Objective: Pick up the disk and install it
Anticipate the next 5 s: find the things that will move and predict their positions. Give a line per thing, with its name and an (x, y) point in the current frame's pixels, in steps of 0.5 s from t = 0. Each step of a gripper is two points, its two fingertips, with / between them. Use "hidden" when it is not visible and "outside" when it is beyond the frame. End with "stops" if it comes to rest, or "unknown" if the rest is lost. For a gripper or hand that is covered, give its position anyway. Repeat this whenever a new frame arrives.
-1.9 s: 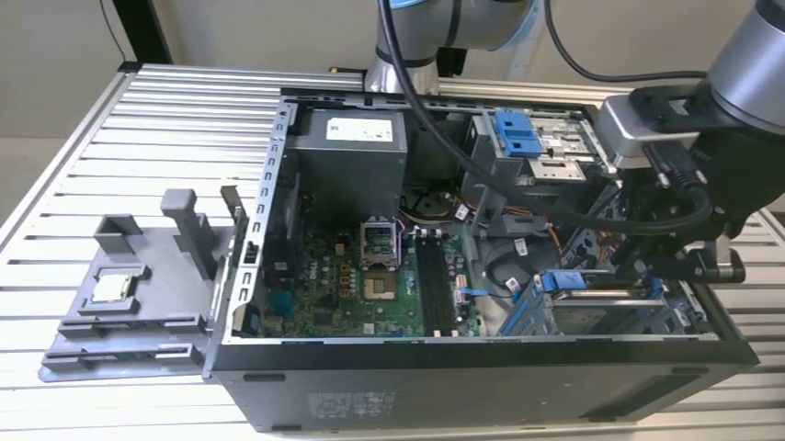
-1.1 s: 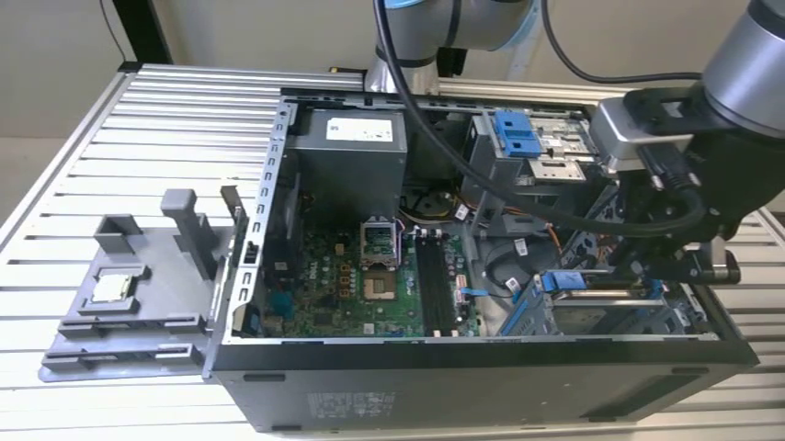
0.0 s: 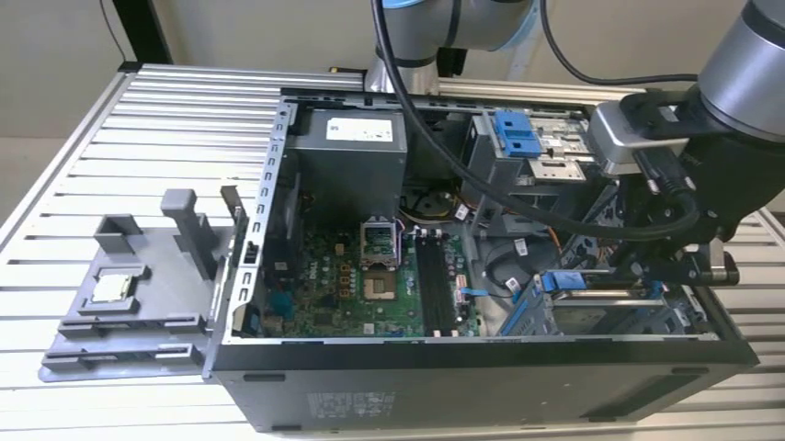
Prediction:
gripper: (631, 269)/(631, 269) (630, 269)/(630, 269) (629, 270)/(629, 270) (628, 271)/(628, 271) (628, 274)/(628, 274) (628, 278)/(628, 278) (626, 278)/(626, 278) (624, 278)/(624, 278) (623, 278)/(623, 278) (623, 278)/(623, 278) (610, 233)/(651, 311)

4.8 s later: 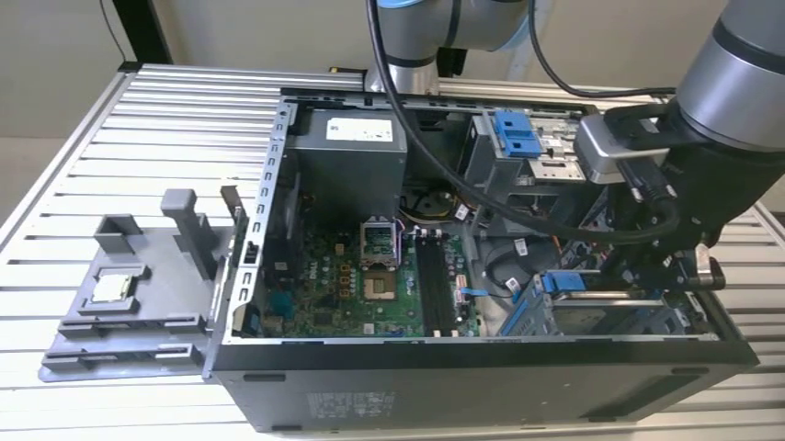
black power connector with coloured wires: (606, 273) (609, 271) (612, 269) (615, 266) stops
gripper: (614, 248)/(642, 301) (614, 228)/(657, 306) (621, 219)/(666, 298) (638, 261)/(638, 261) stops

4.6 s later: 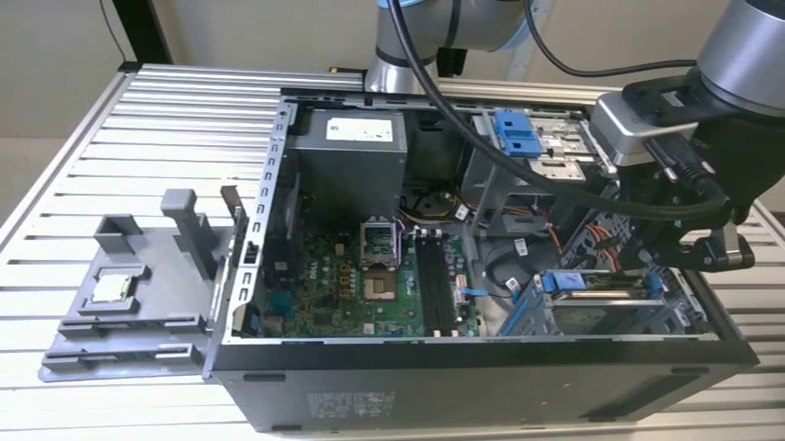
gripper: (639, 261)/(639, 261) (626, 231)/(662, 284) (620, 217)/(673, 294) (620, 219)/(677, 295) (619, 213)/(676, 288) (613, 200)/(669, 270) (613, 194)/(672, 261) (616, 194)/(679, 260) (617, 193)/(683, 259) stops

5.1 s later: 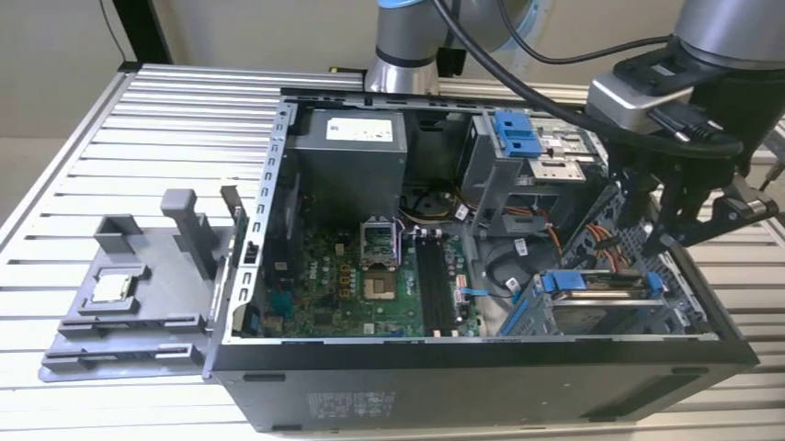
gripper: (619, 198)/(690, 262) (617, 196)/(690, 258) (614, 195)/(692, 254) (611, 193)/(694, 249) (609, 192)/(696, 245) (611, 192)/(703, 240) (619, 191)/(714, 235) (621, 190)/(718, 232) (620, 189)/(716, 229) (615, 185)/(711, 223) (618, 194)/(716, 229)

